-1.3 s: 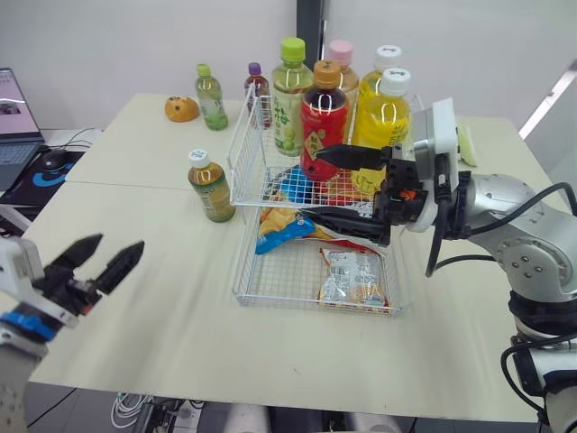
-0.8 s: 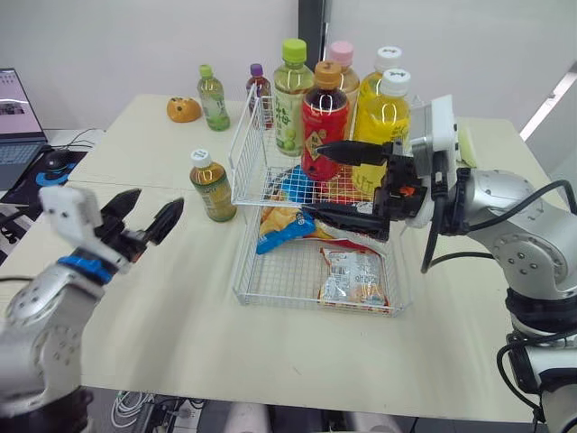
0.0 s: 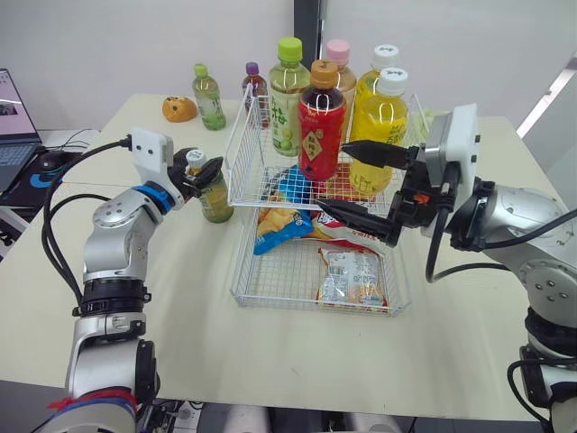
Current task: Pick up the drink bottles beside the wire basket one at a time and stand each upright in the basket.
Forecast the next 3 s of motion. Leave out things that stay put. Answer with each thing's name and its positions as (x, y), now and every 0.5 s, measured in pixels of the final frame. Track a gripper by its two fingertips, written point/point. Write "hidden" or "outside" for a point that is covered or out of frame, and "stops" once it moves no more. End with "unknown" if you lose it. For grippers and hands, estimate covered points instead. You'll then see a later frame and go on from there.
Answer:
green tea bottle with white cap: (211, 187) (220, 132) (229, 76) (248, 61) (282, 104) (286, 116) (286, 116)
left gripper: (197, 149)/(223, 158) outside outside outside (304, 41)/(313, 58) (292, 45)/(312, 81) (173, 84)/(204, 106)
right gripper: (341, 147)/(316, 201) (345, 144)/(319, 198) (349, 141)/(322, 196) (355, 140)/(325, 193) (363, 140)/(330, 192) (368, 139)/(335, 190) (492, 105)/(454, 141)

